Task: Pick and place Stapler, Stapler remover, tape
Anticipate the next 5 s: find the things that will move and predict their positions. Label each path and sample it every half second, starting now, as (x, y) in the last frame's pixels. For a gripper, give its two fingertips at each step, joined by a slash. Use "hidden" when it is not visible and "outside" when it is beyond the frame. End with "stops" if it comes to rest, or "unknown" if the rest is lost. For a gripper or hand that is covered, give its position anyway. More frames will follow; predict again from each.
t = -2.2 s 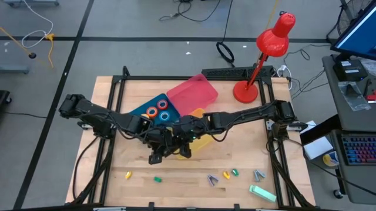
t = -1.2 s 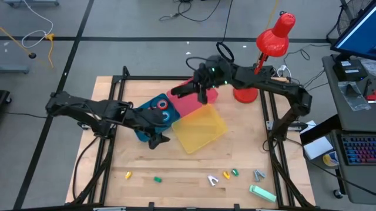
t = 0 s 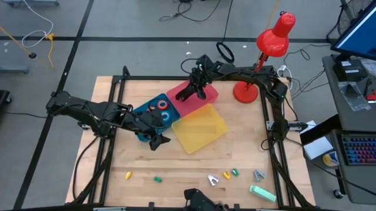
robot's left gripper: (167, 127)/(171, 139) (167, 127)/(171, 139) (167, 127)/(171, 140) (166, 127)/(171, 140) (158, 125)/(164, 137) (149, 115)/(159, 123) (149, 111)/(160, 118) (151, 104)/(158, 116) (147, 103)/(152, 117) (150, 106)/(154, 121) (151, 107)/(154, 121)
robot's right gripper: (187, 92)/(187, 88) (189, 90)/(188, 86) (193, 90)/(193, 85) (195, 91)/(194, 85) (185, 85)/(184, 77) (186, 94)/(186, 92) (179, 102)/(179, 102) (182, 104)/(182, 104) (184, 108)/(184, 108) (186, 112)/(186, 112) (186, 106)/(186, 106)

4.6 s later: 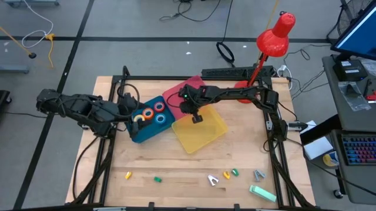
robot's right gripper: (185, 112)/(185, 112) (190, 110)/(190, 110) (192, 121)/(192, 121) (189, 119)/(189, 119) (187, 116)/(187, 116) (188, 118)/(188, 118) (215, 102)/(215, 102) (222, 112)/(222, 112) (219, 115)/(219, 115) (216, 117)/(216, 117) (214, 116)/(214, 116)

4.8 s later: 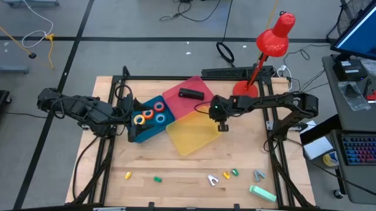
robot's left gripper: (154, 108)/(156, 125) (154, 109)/(156, 125) (154, 109)/(156, 125) (154, 109)/(156, 125) (154, 110)/(156, 127) (157, 125)/(155, 142) (159, 143)/(153, 160) (162, 138)/(156, 155) (165, 136)/(161, 152) stops
robot's right gripper: (214, 118)/(214, 118) (216, 113)/(216, 113) (225, 133)/(225, 133) (221, 137)/(221, 137) (230, 140)/(230, 140) (258, 161)/(258, 161) (273, 183)/(273, 183) (267, 186)/(268, 181) (273, 199)/(276, 191) (267, 196)/(271, 190) (264, 194)/(267, 188)

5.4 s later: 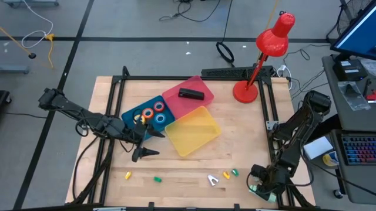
mint green stapler: (263, 193) (263, 193) (263, 194) (263, 195) (264, 198) (255, 194) (236, 174) (215, 140) (196, 108) (188, 97) (187, 95)
robot's left gripper: (165, 137)/(160, 153) (165, 137)/(160, 153) (165, 137)/(161, 153) (165, 137)/(161, 153) (165, 137)/(161, 153) (166, 137)/(161, 152) (166, 137)/(161, 152) (166, 136)/(161, 152) (165, 140)/(159, 155) (162, 134)/(156, 150) (161, 128)/(157, 143)
robot's right gripper: (260, 195)/(263, 189) (259, 194)/(262, 187) (258, 196)/(260, 190) (257, 195)/(259, 189) (259, 200)/(260, 196) (250, 196)/(251, 192) (230, 174)/(230, 171) (211, 139)/(211, 135) (192, 109)/(192, 105) (181, 95)/(182, 91) (182, 96)/(183, 92)

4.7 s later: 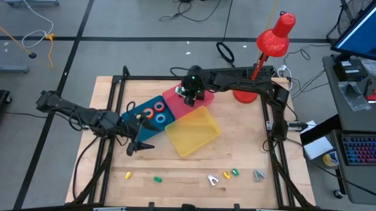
mint green stapler: (186, 94) (187, 96) (190, 98) (191, 98) (193, 100) stops
robot's left gripper: (161, 131)/(155, 147) (161, 126)/(158, 142) (162, 125)/(158, 141) (162, 126)/(158, 141) (161, 126)/(158, 142) (161, 128)/(157, 144) (161, 128)/(157, 143) (162, 127)/(157, 142) (162, 126)/(157, 140) (161, 128)/(156, 141) (161, 159)/(163, 166)
robot's right gripper: (181, 94)/(182, 90) (182, 96)/(183, 92) (186, 98)/(186, 95) (187, 99)/(188, 95) (189, 100)/(189, 96) (189, 101)/(189, 95) (194, 105)/(194, 98) (225, 127)/(224, 120) (236, 136)/(236, 130) (237, 143)/(236, 139) (236, 143)/(235, 139)

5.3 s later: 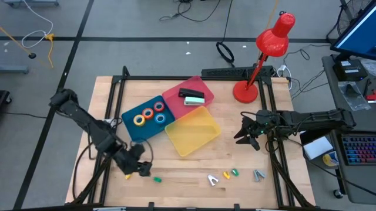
robot's left gripper: (140, 172)/(152, 175) (131, 172)/(141, 179) (132, 178)/(141, 185) (124, 174)/(135, 181) (120, 175)/(133, 182) (121, 174)/(133, 181) (121, 174)/(133, 181) (119, 175)/(131, 182) (126, 174)/(132, 178) stops

